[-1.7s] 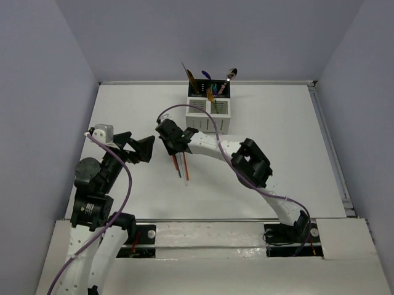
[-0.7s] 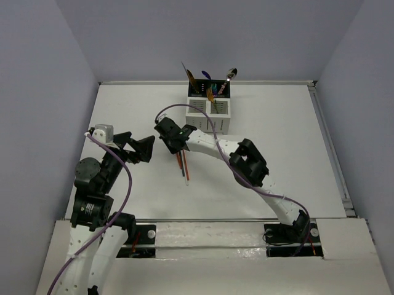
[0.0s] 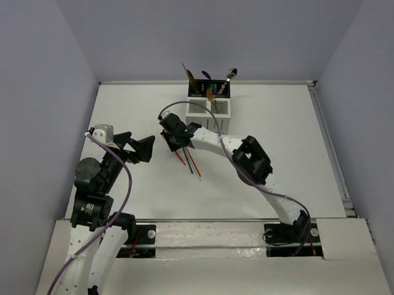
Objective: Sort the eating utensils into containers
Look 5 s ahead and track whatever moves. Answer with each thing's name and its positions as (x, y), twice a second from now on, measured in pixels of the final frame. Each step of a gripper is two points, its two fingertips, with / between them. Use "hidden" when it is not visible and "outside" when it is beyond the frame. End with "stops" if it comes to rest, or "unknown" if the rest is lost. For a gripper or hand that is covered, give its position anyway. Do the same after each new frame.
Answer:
orange plastic knife: (174, 149) (190, 95) (202, 62) (197, 67) (194, 77) (192, 87) stops
right gripper: (172, 152)/(177, 149) (189, 94)/(193, 94) (200, 59)/(204, 62) (196, 65)/(199, 67) (195, 63)/(203, 70) (194, 73)/(206, 84) (188, 130)/(200, 138) (185, 154)/(192, 158) (184, 158)/(190, 159) (183, 158)/(188, 158) (180, 159)/(185, 157)

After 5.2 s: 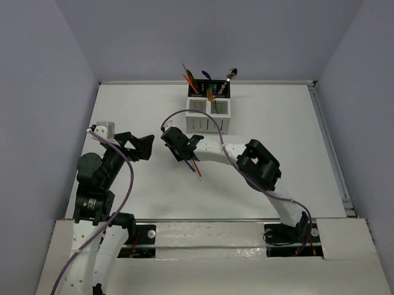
dark blue chopstick: (182, 157) (171, 134) (195, 73) (191, 97) (193, 103) stops
right gripper: (179, 161)/(184, 158) (171, 139)/(174, 138) (194, 71)/(198, 73) (190, 97)/(194, 100) (191, 91)/(201, 101) (182, 144)/(190, 152) (188, 151)/(195, 159) (189, 158)/(194, 162) (188, 160)/(193, 162) (190, 158)/(194, 161) (188, 161)/(192, 162)

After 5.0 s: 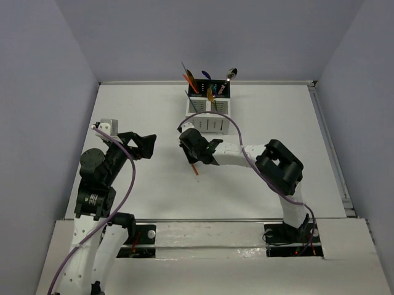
orange chopstick: (189, 158) (188, 157) (190, 156) (190, 153) (187, 112) (184, 87) (187, 92) (192, 103) stops
right gripper: (188, 161)/(192, 162) (188, 163)/(193, 162) (188, 162)/(193, 159) (188, 159)/(193, 156) (185, 113)/(189, 114) (183, 86)/(186, 88) (186, 91)/(189, 93) (186, 91)/(194, 100) (181, 126)/(192, 143) (177, 146)/(189, 166) (182, 158)/(189, 165)

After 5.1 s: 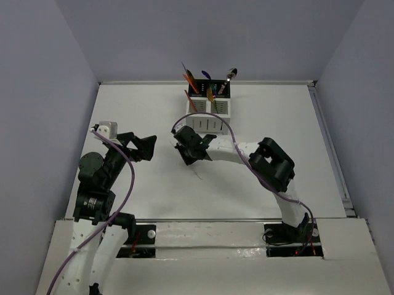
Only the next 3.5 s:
white chopstick: (185, 160) (184, 133) (195, 81) (189, 81) (193, 103) stops
right gripper: (185, 162)/(189, 164) (184, 134)/(187, 135) (194, 86)/(198, 87) (190, 85)/(194, 88) (188, 94)/(197, 104) (191, 94)/(203, 104) (222, 120)/(239, 109) (261, 132)/(281, 124)

